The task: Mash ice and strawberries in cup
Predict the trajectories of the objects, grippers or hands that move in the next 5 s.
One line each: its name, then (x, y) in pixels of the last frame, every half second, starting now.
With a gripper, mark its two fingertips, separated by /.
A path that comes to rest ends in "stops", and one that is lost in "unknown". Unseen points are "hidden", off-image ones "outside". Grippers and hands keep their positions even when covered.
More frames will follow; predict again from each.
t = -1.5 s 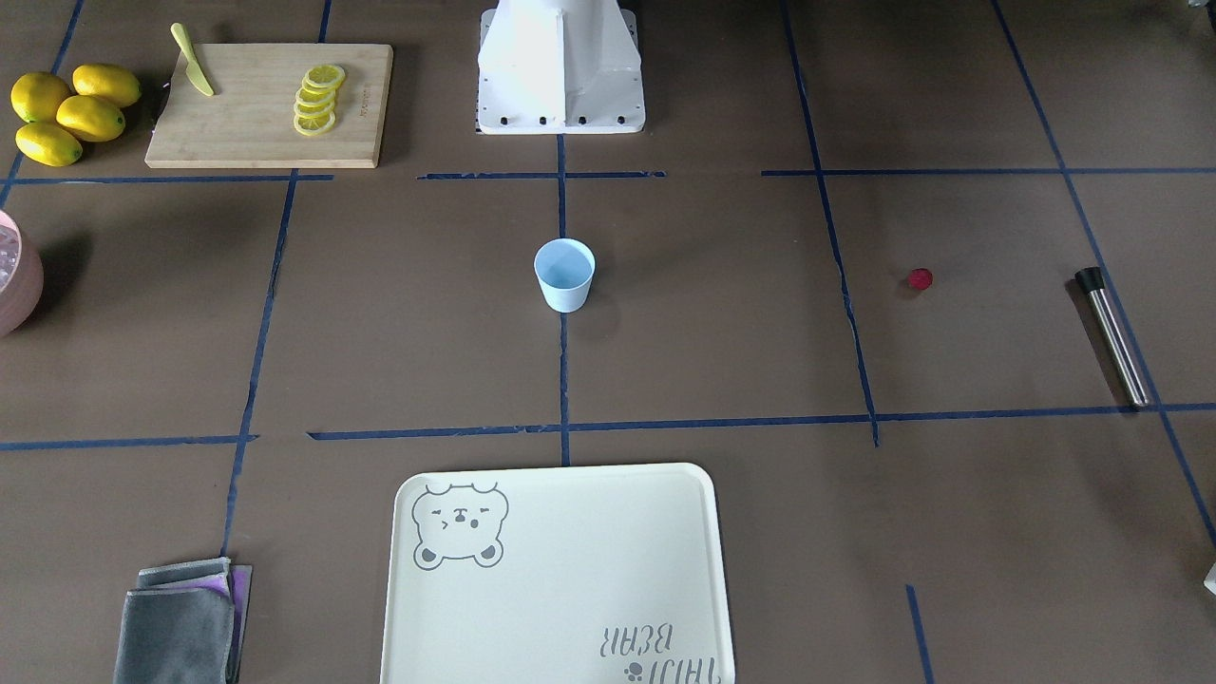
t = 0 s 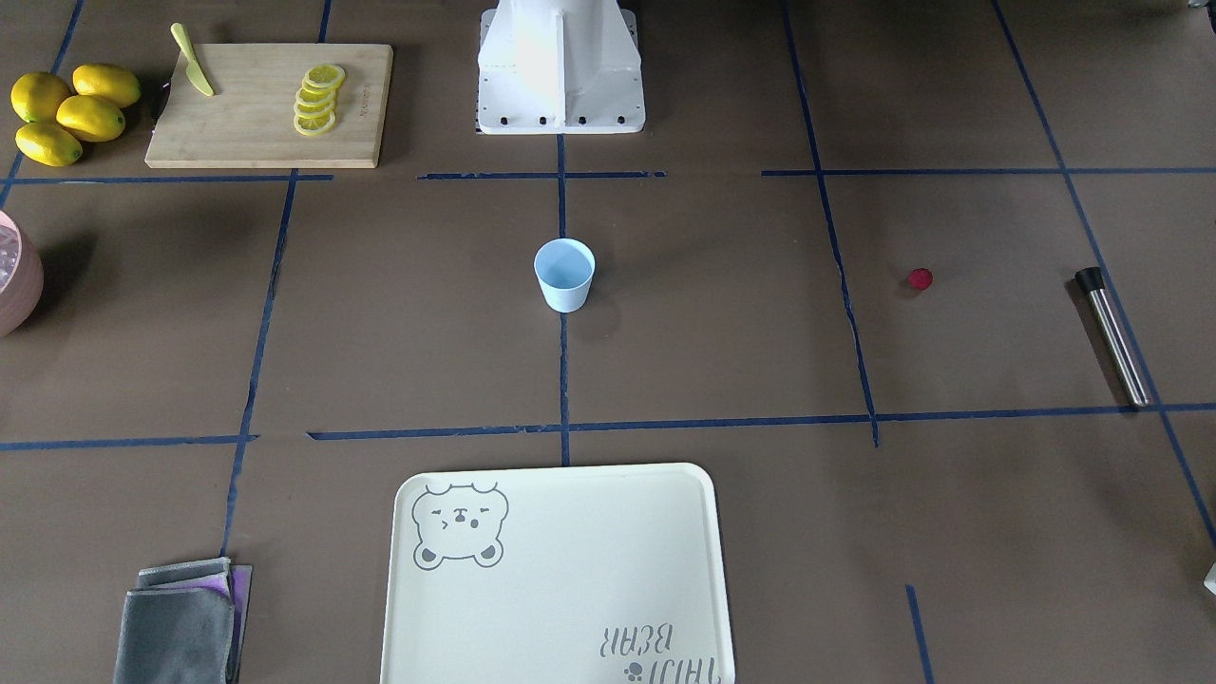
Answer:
clear ice cube: hidden hidden hidden hidden hidden hidden hidden (10, 230) (237, 224) (416, 234) (533, 252)
robot's right gripper: outside outside outside outside outside outside outside (18, 224)/(0, 219) (231, 229)/(215, 224) (473, 239)/(457, 232) (547, 258)/(533, 249)

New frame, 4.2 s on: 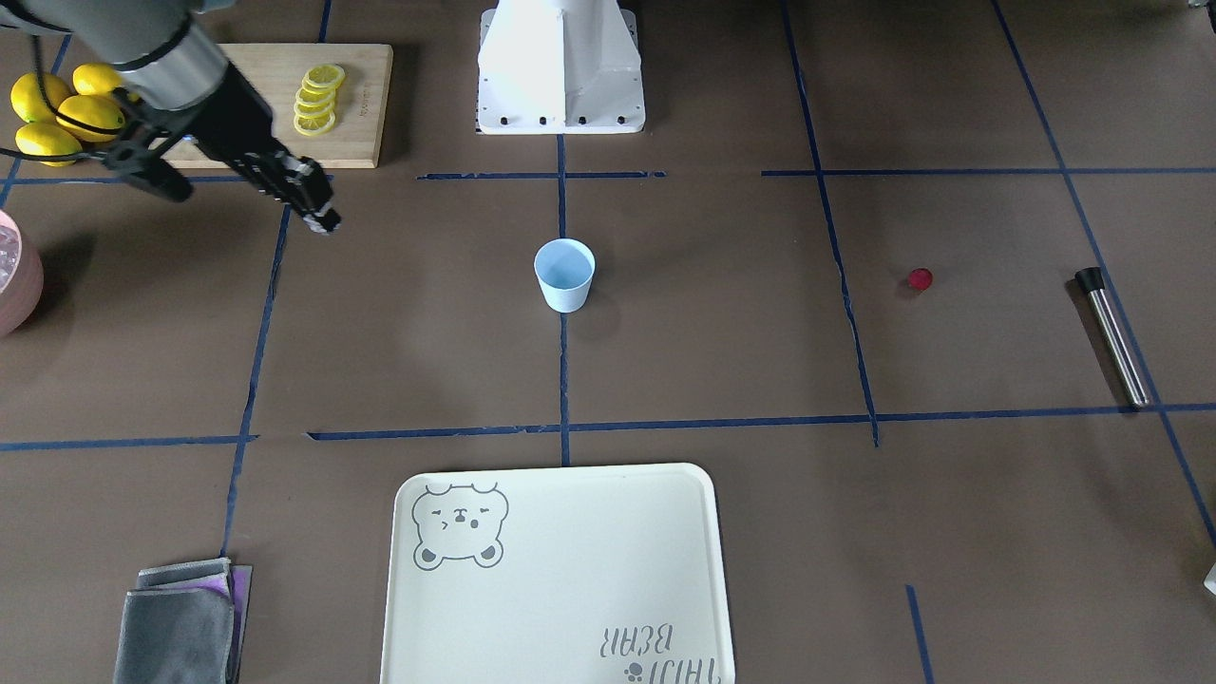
clear ice cube: (321, 222) (471, 241) (538, 257) (552, 271) (564, 283) stops
robot's right gripper: (333, 228)/(317, 222) (518, 252)/(504, 243) (554, 257)/(540, 248) (558, 260)/(542, 249) (569, 266)/(527, 239) (465, 282)/(415, 253) (182, 283)/(122, 259) outside outside outside outside

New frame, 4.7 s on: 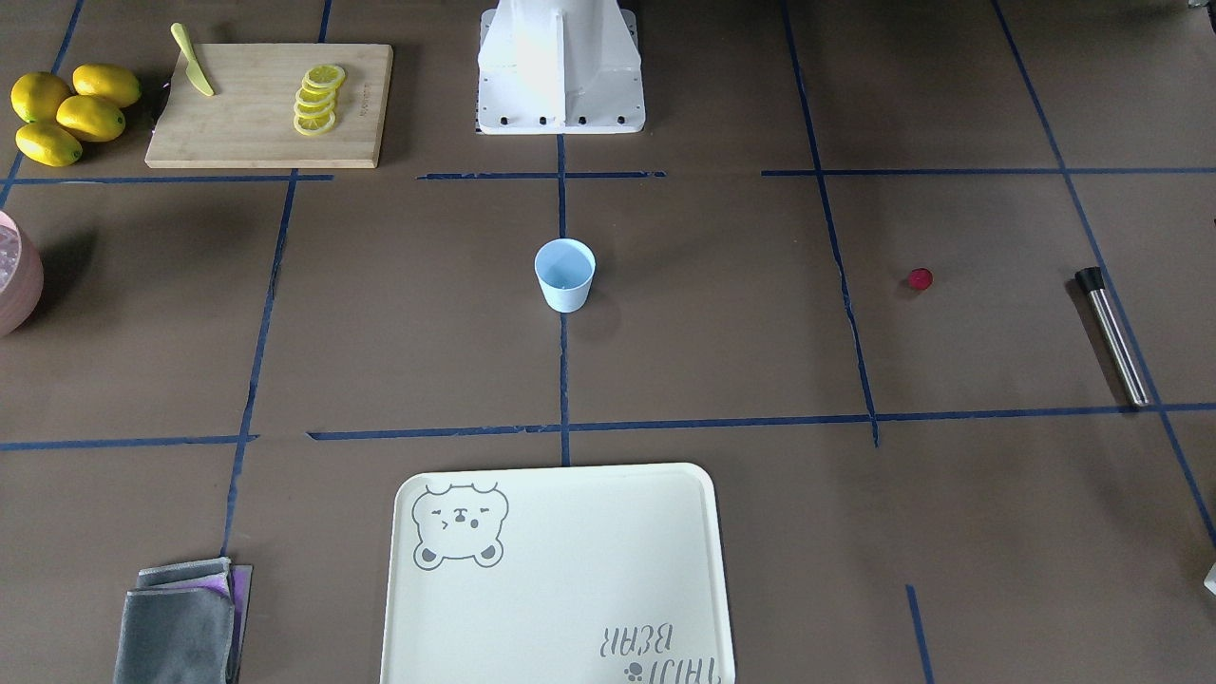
clear ice cube: hidden hidden hidden hidden hidden hidden hidden (441, 240) (485, 255) (529, 270) (562, 281)
robot's right gripper: outside outside outside outside outside (1, 281)/outside (270, 279)/(253, 275) (498, 240)/(482, 235) (559, 263)/(544, 256) (568, 266)/(540, 254) (501, 261)/(440, 243)

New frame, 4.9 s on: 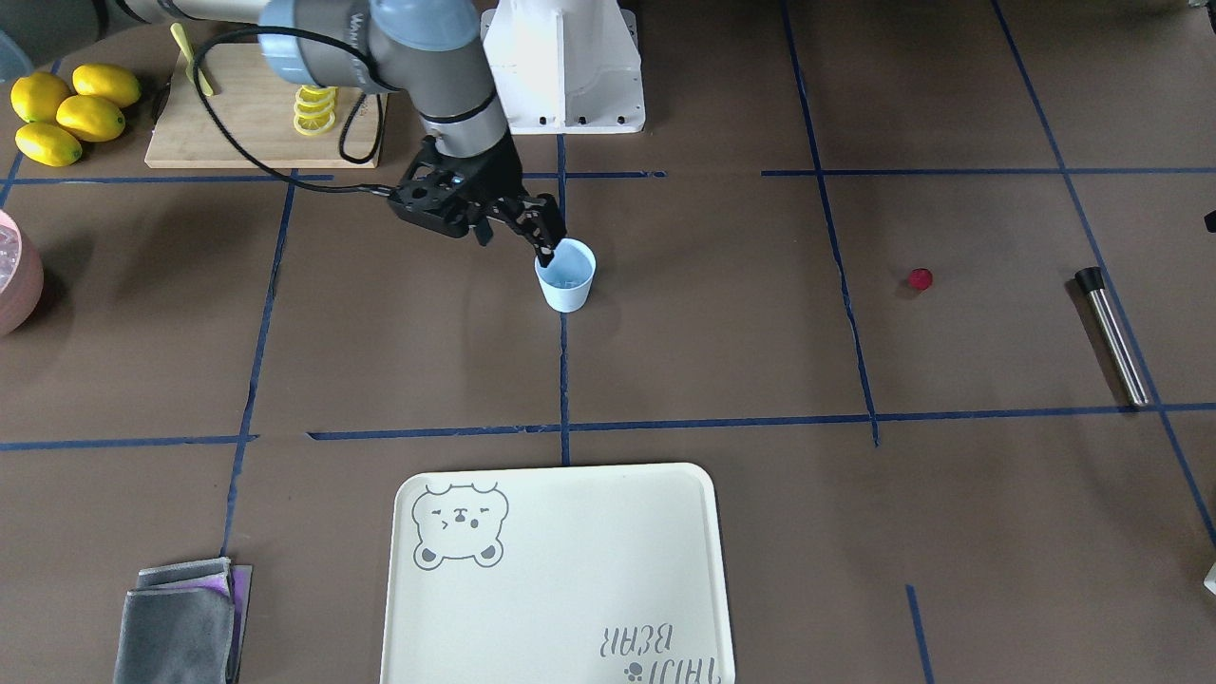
robot's right gripper: (539, 265)/(483, 245) (313, 264)/(244, 254) (75, 254)/outside (4, 234)/outside outside outside outside outside outside outside outside

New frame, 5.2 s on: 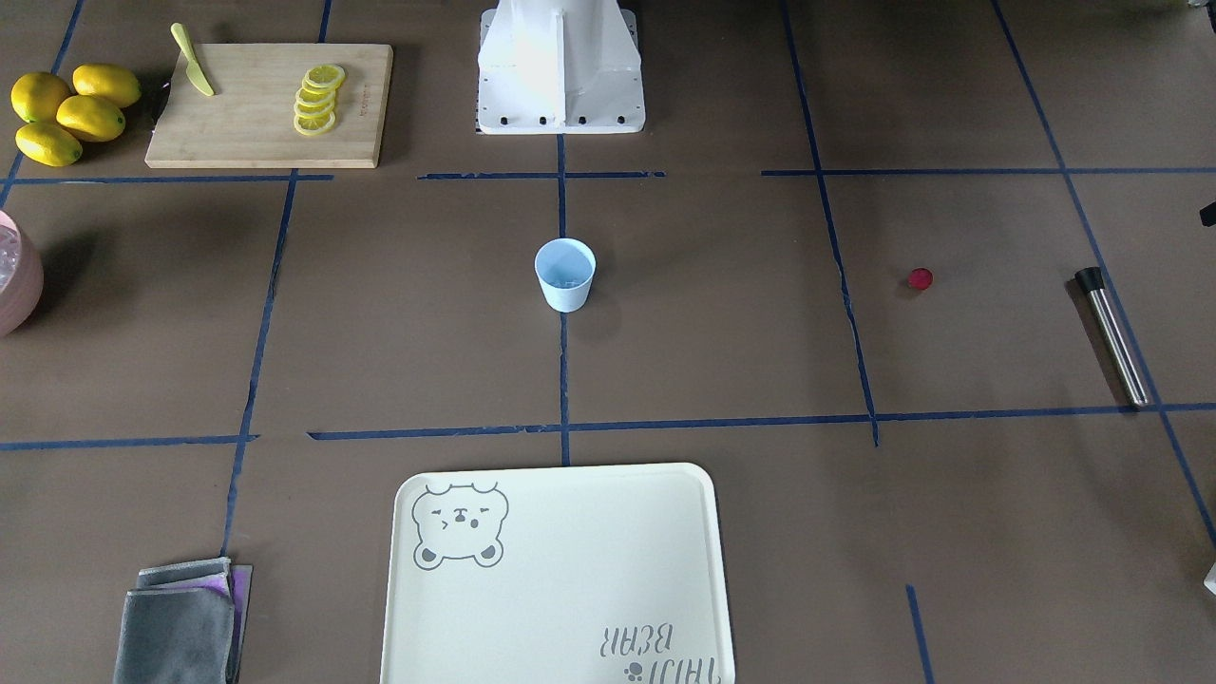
clear ice cube: hidden hidden (164, 243) (334, 247) (504, 252) (546, 261) (558, 271) (566, 277) stops
robot's left gripper: outside/(1204, 221) outside/(1204, 221) outside/(1204, 222) outside/(1204, 222) outside/(1202, 222) outside/(1198, 221) outside/(1194, 218) (1200, 249)/(1140, 232) (1022, 273)/(965, 259) (964, 277)/(907, 271) (962, 276)/(904, 272)
robot's right gripper: outside outside (213, 231)/(194, 236) (446, 237)/(427, 238) (542, 252)/(524, 253) (561, 250)/(544, 250) (575, 253)/(541, 254) (564, 243)/(497, 246) (369, 234)/(303, 235) (251, 241)/(184, 244) (242, 244)/(175, 247)

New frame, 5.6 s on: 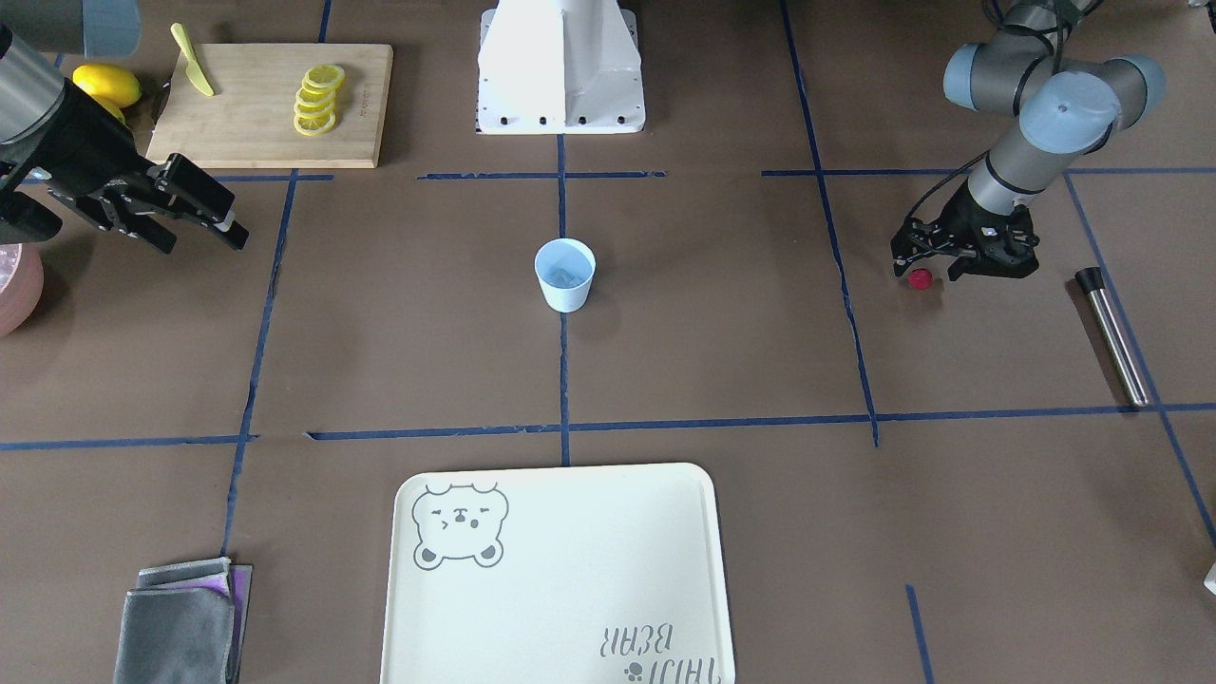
red strawberry: (920, 279) (902, 276) (885, 273) (827, 264) (728, 248) (628, 232) (569, 224) (567, 234) (569, 262) (570, 272) (570, 272)
robot's left gripper: (948, 276)/(895, 271) (927, 278)/(903, 275) (917, 279)/(898, 276) (790, 267)/(770, 262) (608, 213)/(587, 206) (577, 214)/(556, 207) (573, 228)/(552, 222) (575, 233)/(547, 224) (588, 239)/(533, 222) (671, 266)/(614, 250) (928, 287)/(867, 272)
robot's right gripper: (241, 243)/(174, 246) (241, 242)/(174, 246) (242, 241)/(174, 245) (222, 237)/(155, 241) (210, 238)/(144, 241) (206, 234)/(140, 237) (205, 226)/(139, 230) (204, 226)/(138, 230) (202, 226)/(135, 229) (105, 235)/(35, 239) outside

